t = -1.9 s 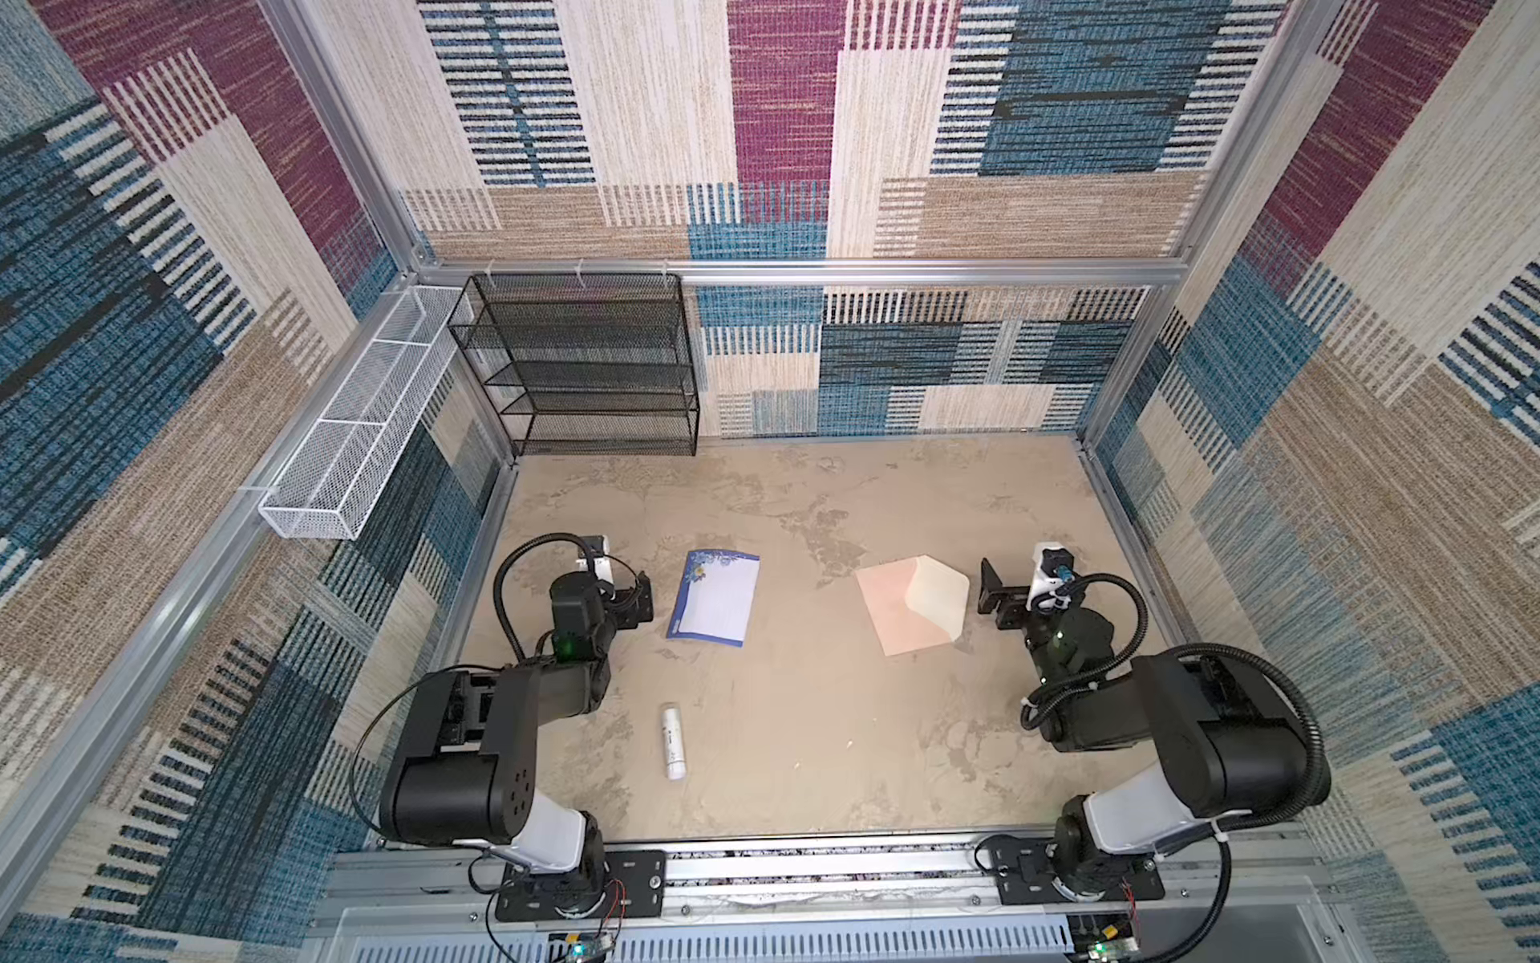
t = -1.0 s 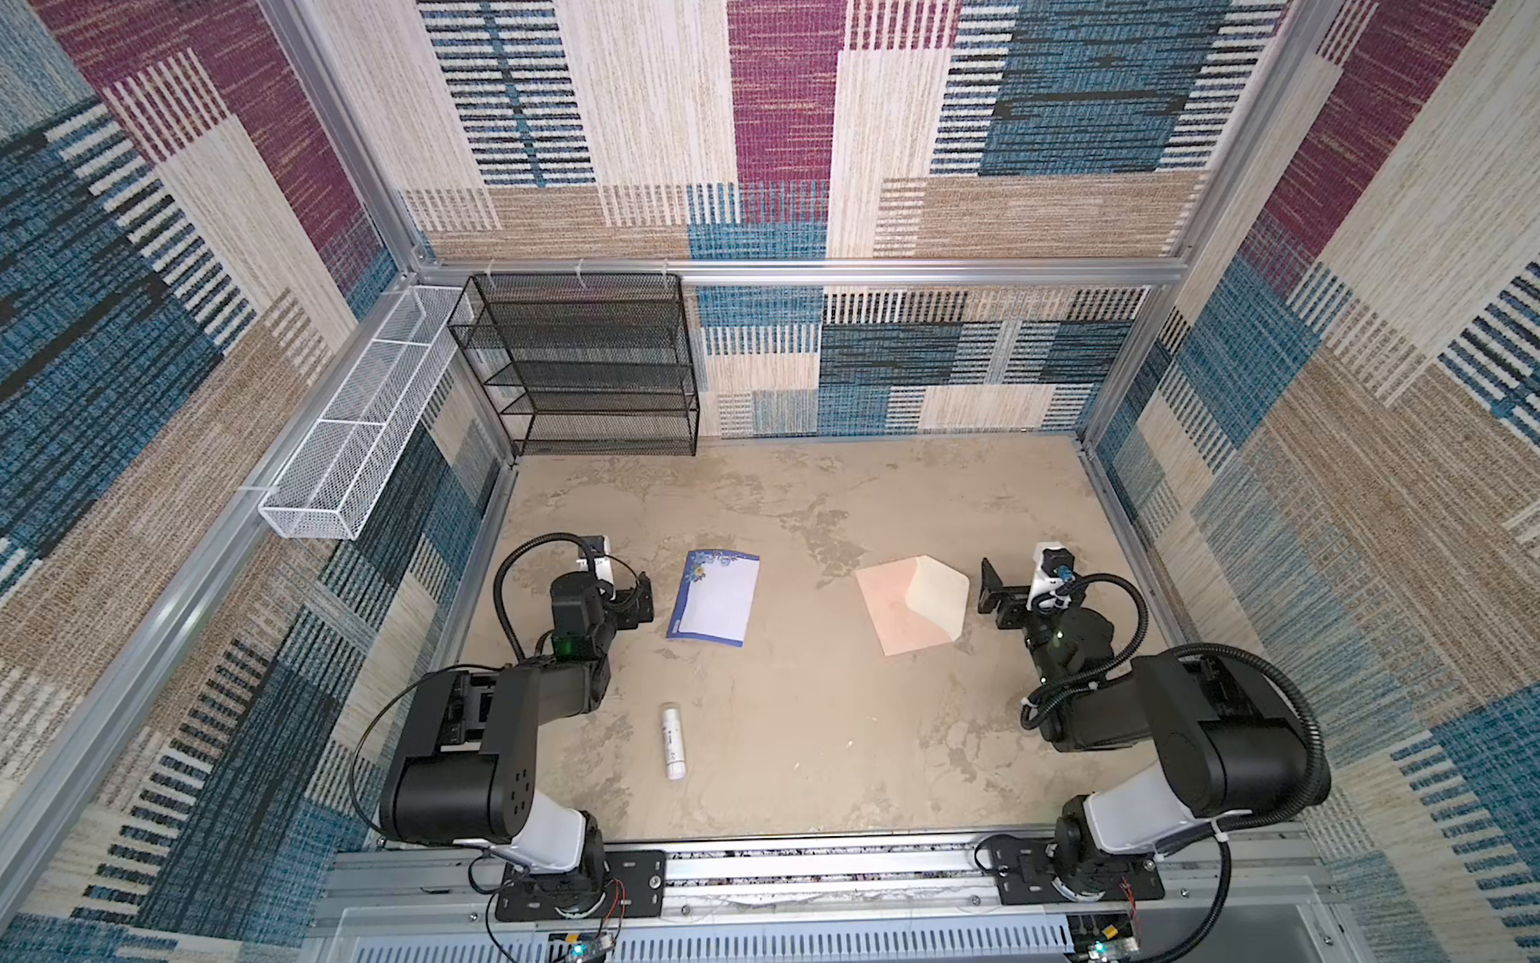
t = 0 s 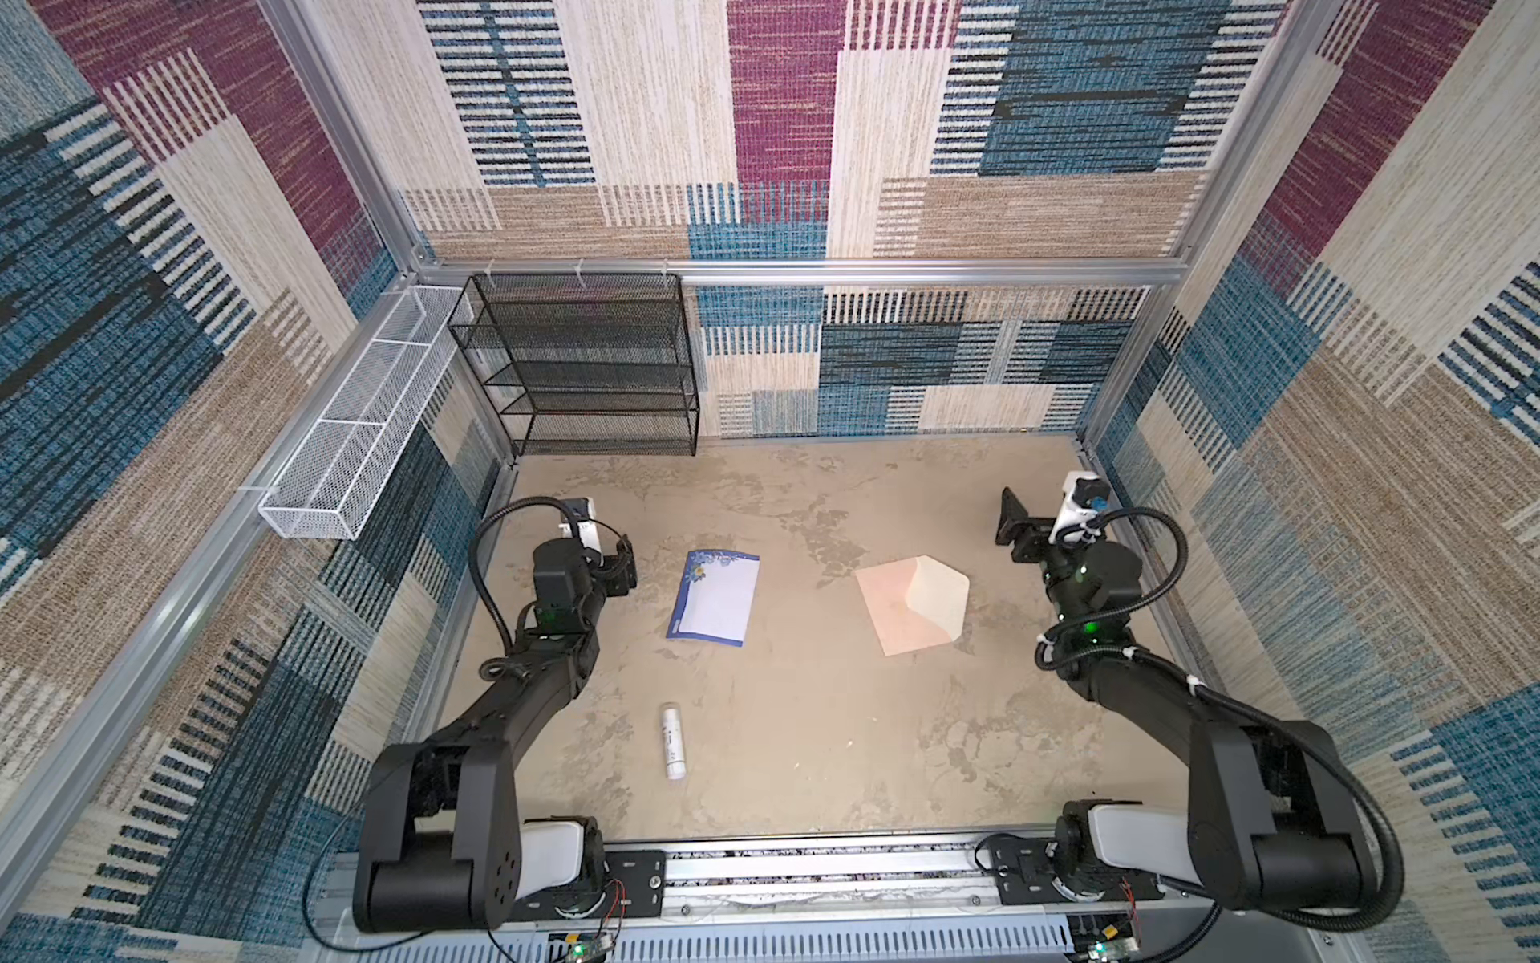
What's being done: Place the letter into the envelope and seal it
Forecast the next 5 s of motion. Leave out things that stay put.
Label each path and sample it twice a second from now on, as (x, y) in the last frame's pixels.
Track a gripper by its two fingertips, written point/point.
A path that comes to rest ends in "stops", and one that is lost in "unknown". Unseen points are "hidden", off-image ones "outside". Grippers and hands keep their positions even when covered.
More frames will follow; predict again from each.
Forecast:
robot's left gripper: (579, 548)/(628, 545) (580, 563)/(620, 546) (654, 635)/(691, 616) (676, 678)/(714, 648) (677, 662)/(704, 624) (684, 656)/(708, 617) (690, 647)/(713, 611) (694, 642)/(713, 610) (699, 636)/(712, 613) (691, 640)/(712, 601) (678, 653)/(701, 611)
robot's right gripper: (1006, 497)/(1064, 498) (954, 504)/(999, 520) (851, 581)/(893, 586) (783, 563)/(822, 566) (738, 550)/(751, 551) (731, 558)/(734, 558) (732, 567)/(733, 567) (742, 578)/(743, 578) stops

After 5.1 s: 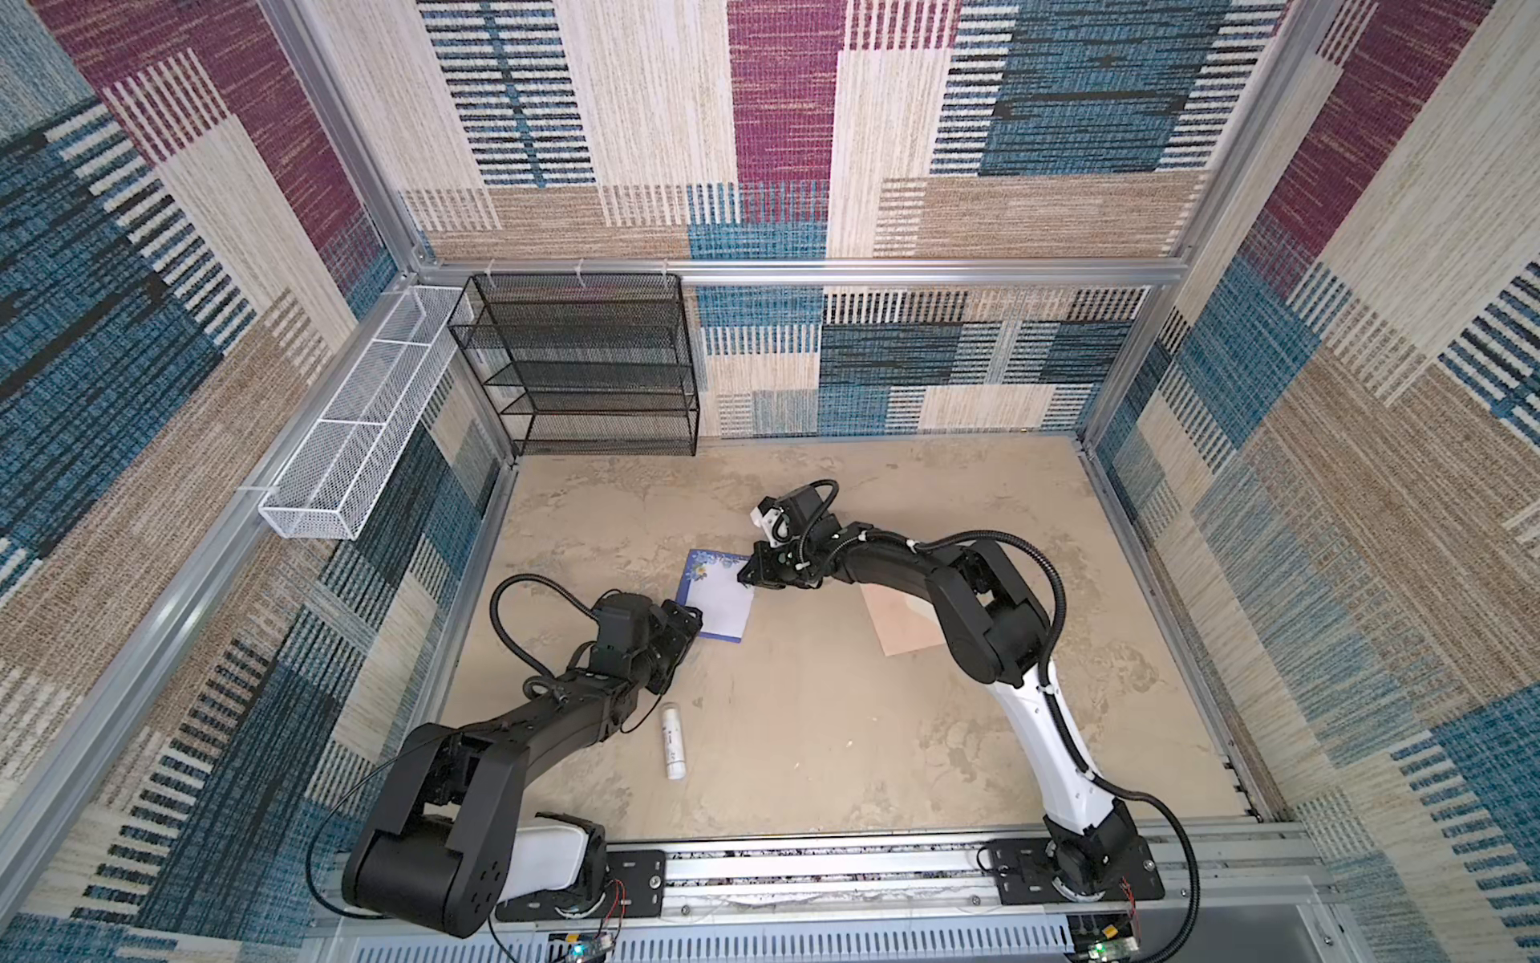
blue-bordered white letter: (715, 595) (715, 595) (714, 595) (712, 595) (712, 595) (712, 590) (710, 585) (701, 554) (770, 549) (784, 576) (788, 597)
robot's left gripper: (677, 654)/(700, 612) (688, 650)/(706, 611) (690, 642)/(704, 606) (693, 637)/(700, 616) (690, 632)/(695, 619) (691, 621)/(693, 619) (690, 612)/(691, 611) (692, 561)/(693, 559) (736, 548)/(737, 547) (744, 580)/(745, 580) (744, 606)/(745, 607)
robot's right gripper: (740, 579)/(741, 579) (740, 579)/(741, 579) (740, 579)/(740, 579) (741, 578)/(742, 578) (741, 579)/(742, 579) (742, 580)/(742, 580) (737, 553)/(752, 555) (775, 584)/(795, 586) (829, 579)/(848, 566) (850, 610)/(870, 573) (841, 607)/(844, 576)

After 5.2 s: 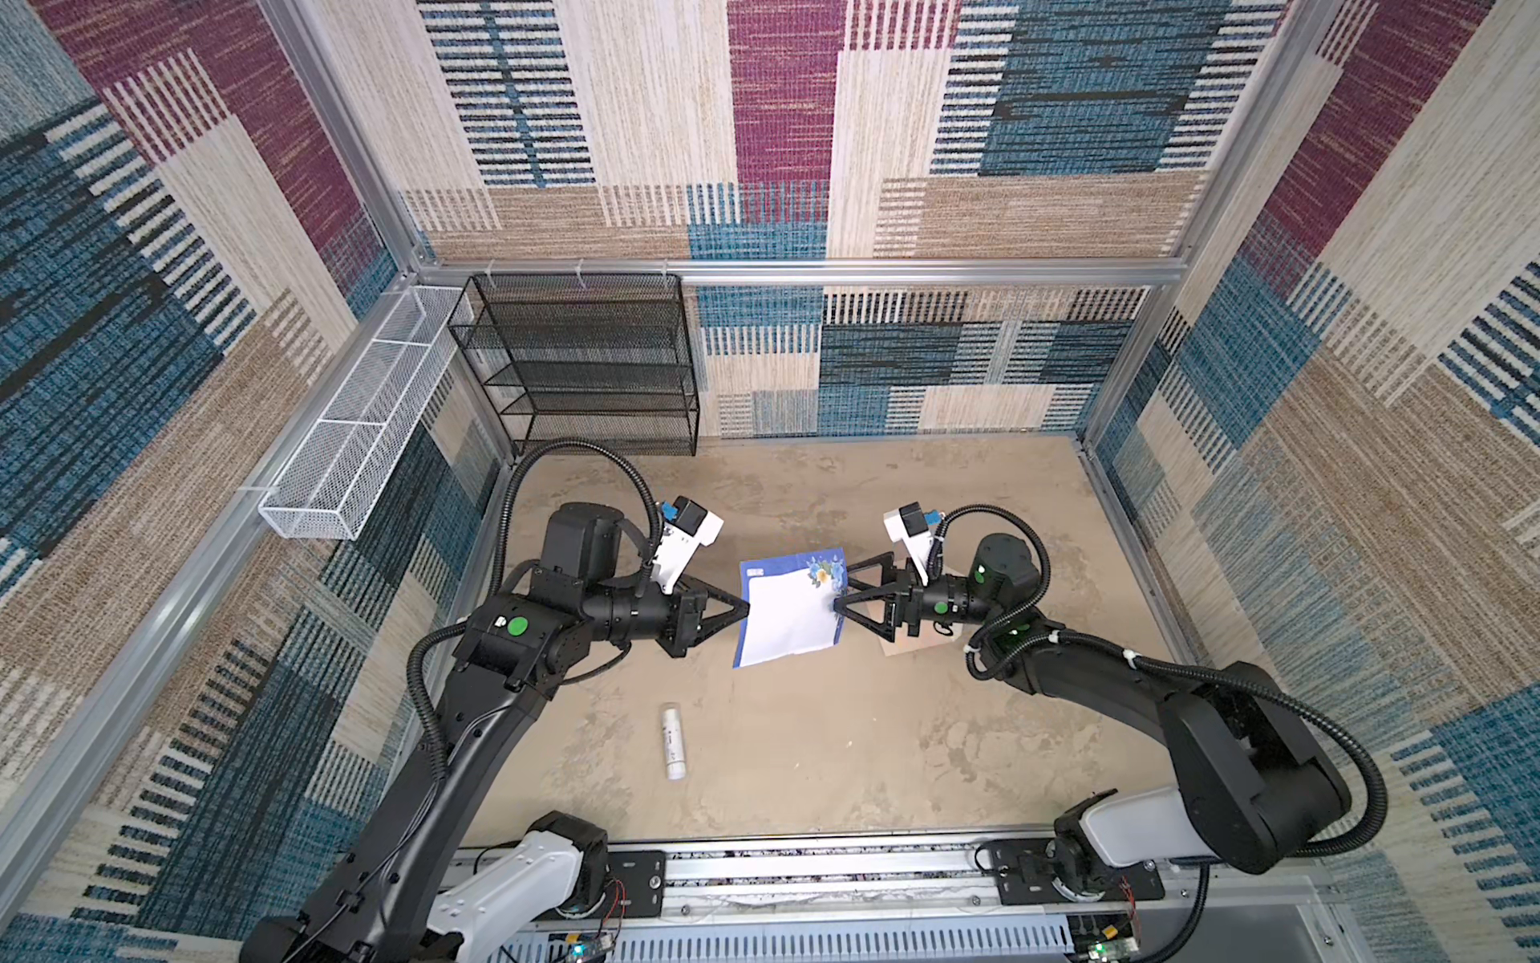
robot's right gripper: (836, 603)/(838, 575) (837, 599)/(833, 582) (841, 604)/(837, 584) (837, 593)/(837, 591) (840, 592)/(840, 591) (837, 593)/(837, 581) (871, 552)/(887, 545) (843, 575)/(850, 566) (850, 599)/(851, 583) (844, 616)/(842, 595) (816, 614)/(814, 592)

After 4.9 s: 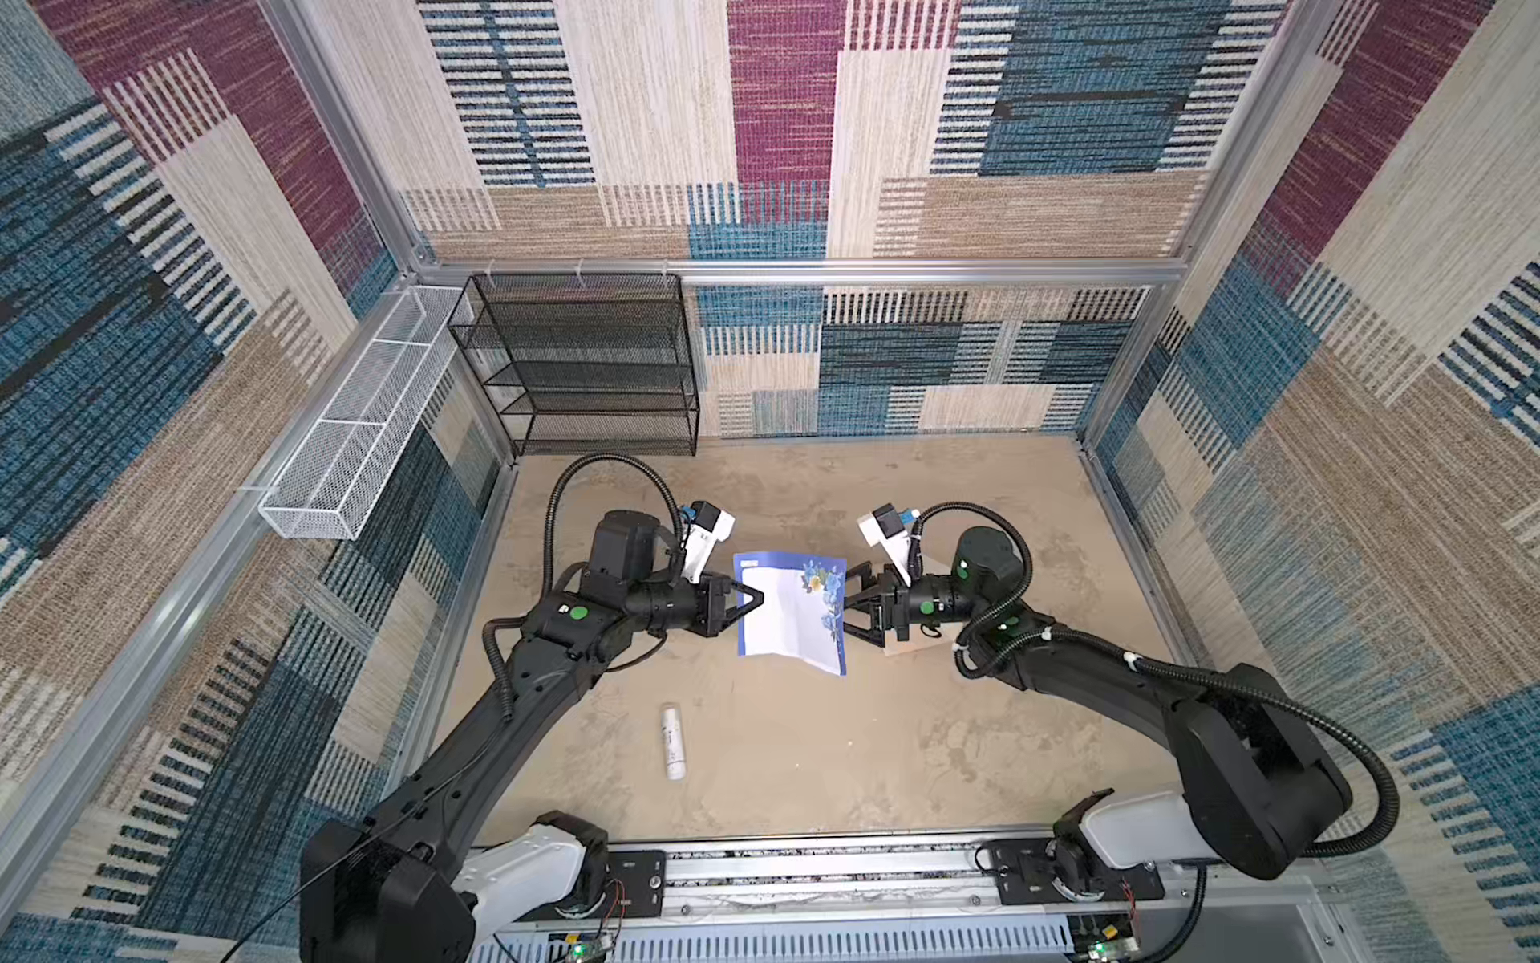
robot's left gripper: (762, 599)/(763, 599) (754, 597)/(756, 597) (750, 602)/(752, 602) (763, 602)/(764, 602) (769, 607)/(770, 607) (763, 614)/(765, 614) (768, 616)/(775, 616) (785, 611)/(801, 612) (805, 608)/(811, 609) (792, 599)/(793, 599) (786, 610)/(799, 611)
robot's right gripper: (821, 615)/(817, 593) (833, 591)/(841, 569) (855, 626)/(860, 606) (837, 610)/(848, 601) (824, 608)/(824, 596) (816, 603)/(818, 601) (799, 612)/(800, 612) (795, 609)/(795, 609) (790, 604)/(790, 604) (792, 596)/(792, 596) (793, 587)/(793, 587)

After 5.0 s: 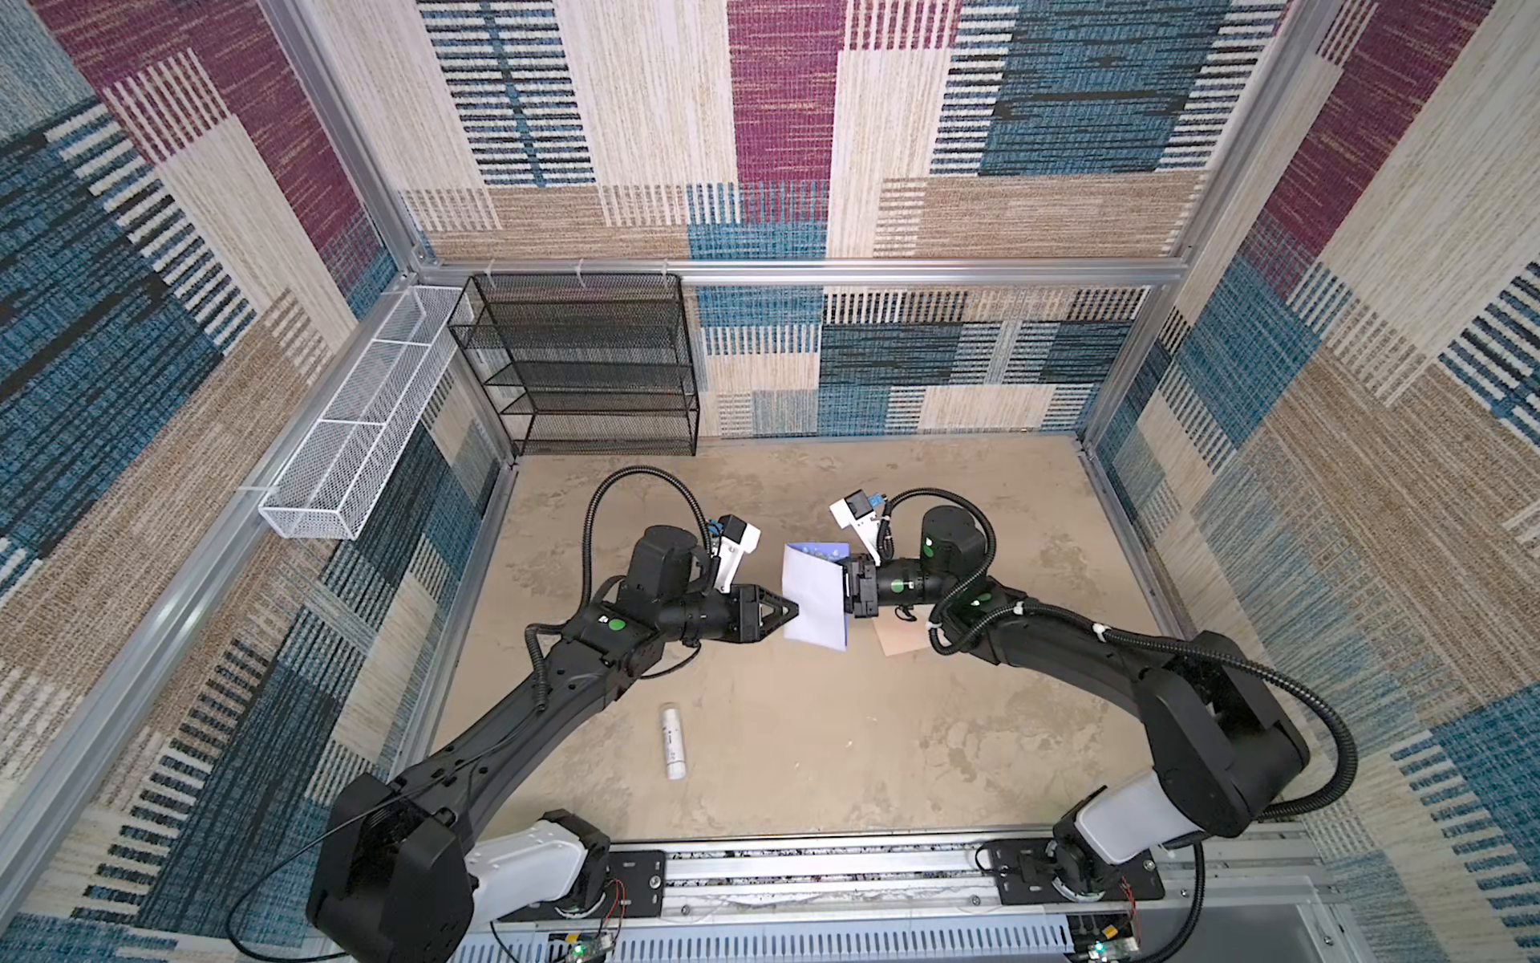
blue-bordered white letter: (816, 595) (818, 590) (807, 583) (801, 584) (806, 604) (812, 621) (816, 622) (820, 629) stops
robot's left gripper: (785, 610)/(797, 610) (799, 613)/(804, 614) (795, 611)/(797, 611) (763, 602)/(764, 602) (784, 627)/(786, 628) (787, 638)/(788, 640) (785, 635)/(786, 638) (790, 629)/(797, 646) (821, 627)/(825, 638) stops
robot's right gripper: (793, 588)/(793, 587) (795, 581)/(795, 581) (802, 582)/(805, 572) (860, 549)/(887, 523) (843, 594)/(853, 542) (830, 624)/(830, 577) (829, 615)/(829, 610) (834, 616)/(834, 615) stops

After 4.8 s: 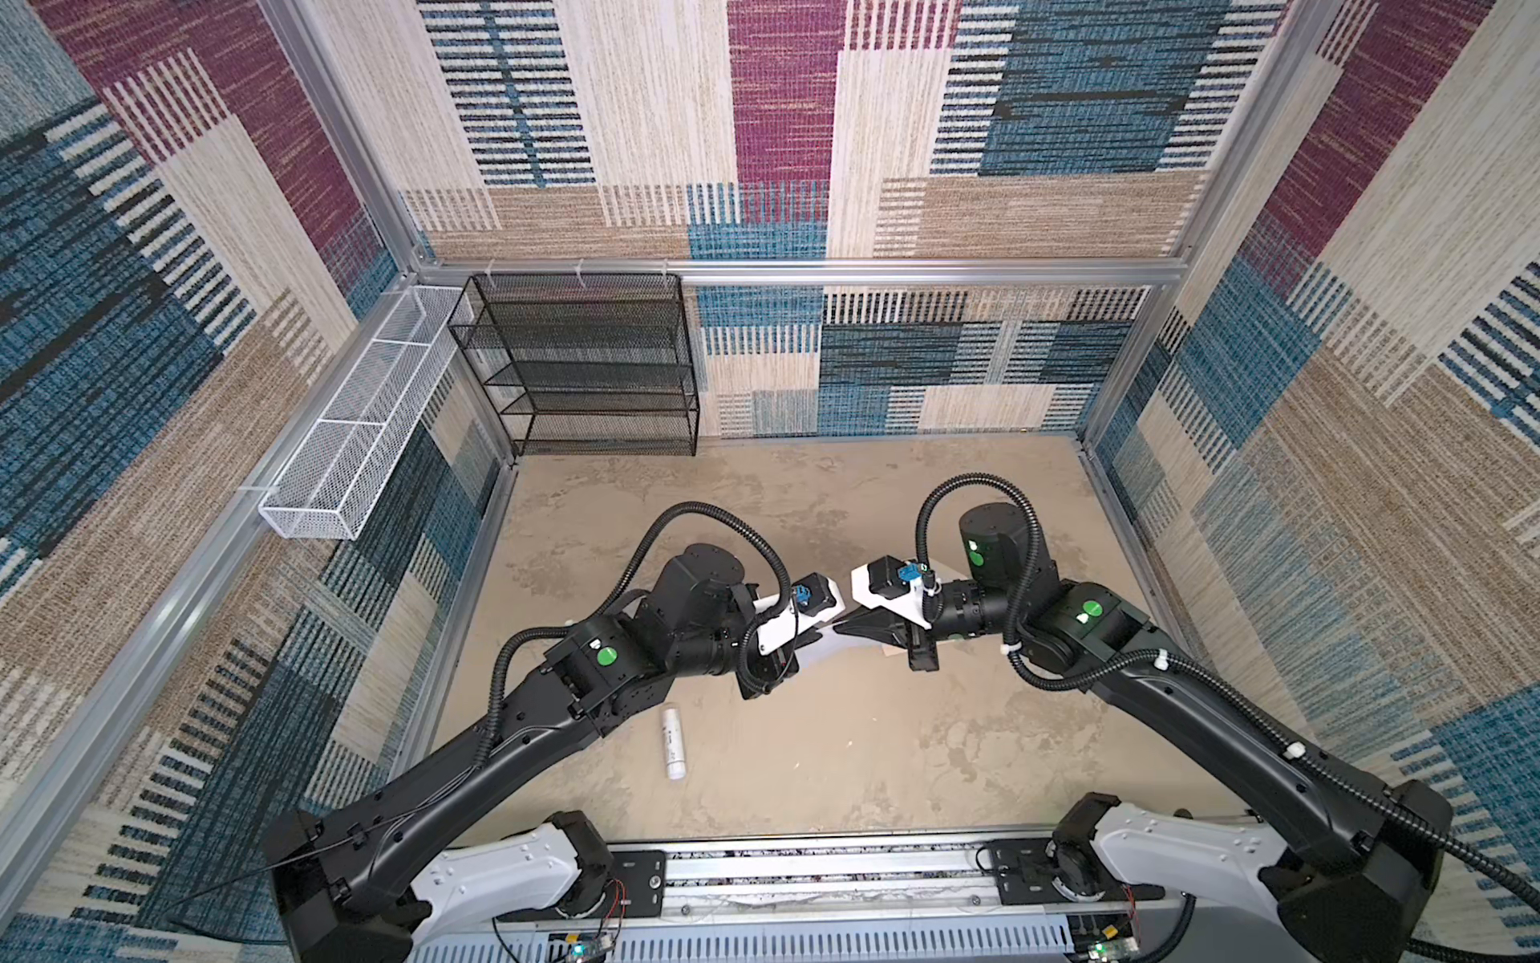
blue-bordered white letter: (823, 638) (818, 636) (815, 637) (816, 642) (818, 648) (801, 635) (769, 603) (737, 571) (724, 569) (724, 587) (727, 599)
robot's left gripper: (817, 635)/(818, 637) (813, 633)/(814, 636) (798, 647)/(799, 650) (784, 659)/(785, 662) (782, 664)/(783, 666) (776, 666)/(777, 668) (732, 600)/(733, 601) (720, 580)/(722, 580) (726, 600)/(728, 600) (720, 615)/(721, 614) (706, 629)/(720, 619)
robot's right gripper: (836, 627)/(836, 626) (836, 627)/(836, 626) (839, 628)/(839, 627) (841, 628)/(841, 627) (842, 634)/(842, 633) (842, 654)/(841, 607) (845, 607)/(870, 543) (841, 597)/(872, 560) (845, 586)/(879, 561) (852, 589)/(886, 567) (854, 589)/(890, 567)

